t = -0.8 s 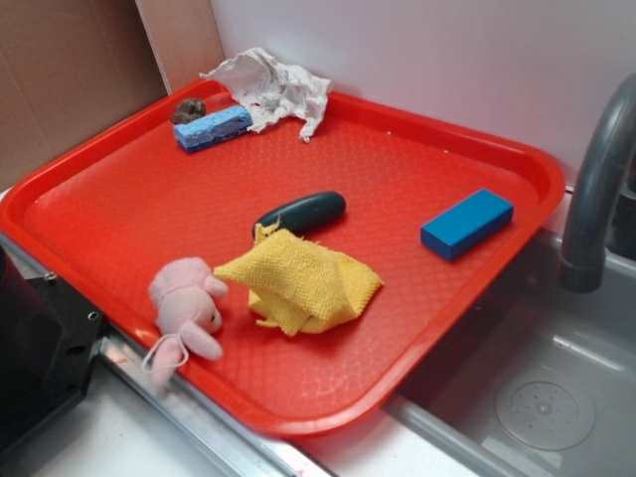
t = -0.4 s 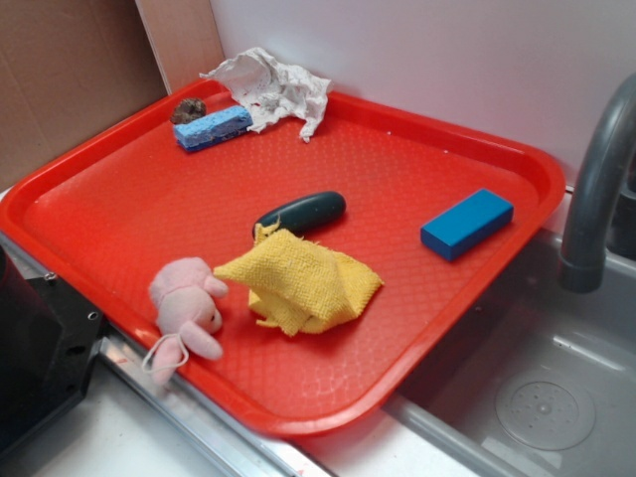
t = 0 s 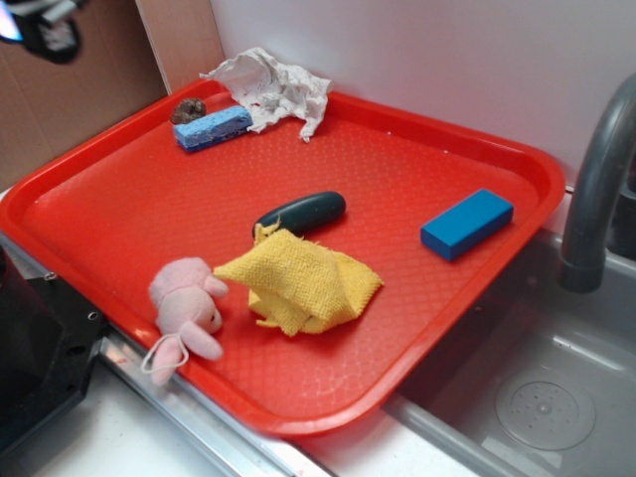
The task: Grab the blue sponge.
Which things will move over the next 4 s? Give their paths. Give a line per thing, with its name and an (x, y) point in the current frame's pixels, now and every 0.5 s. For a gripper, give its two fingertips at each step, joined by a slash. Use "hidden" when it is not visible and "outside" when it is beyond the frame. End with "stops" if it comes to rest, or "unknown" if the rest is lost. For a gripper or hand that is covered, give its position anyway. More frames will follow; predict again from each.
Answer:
blue sponge: (213, 129) (213, 129) (213, 129) (213, 129) (213, 129) (216, 123) (218, 122) (206, 87) (139, 33)
brown rock: (188, 111) (188, 111) (188, 111) (188, 111) (188, 111) hidden hidden hidden (213, 94)
robot's right gripper: (34, 54)/(76, 71) (188, 88)/(213, 109) (273, 90)/(294, 113) (255, 62)/(280, 87) (215, 76)/(238, 102) (206, 127)/(224, 154) (225, 126)/(243, 149) (230, 123)/(243, 135) (169, 35)/(189, 43)

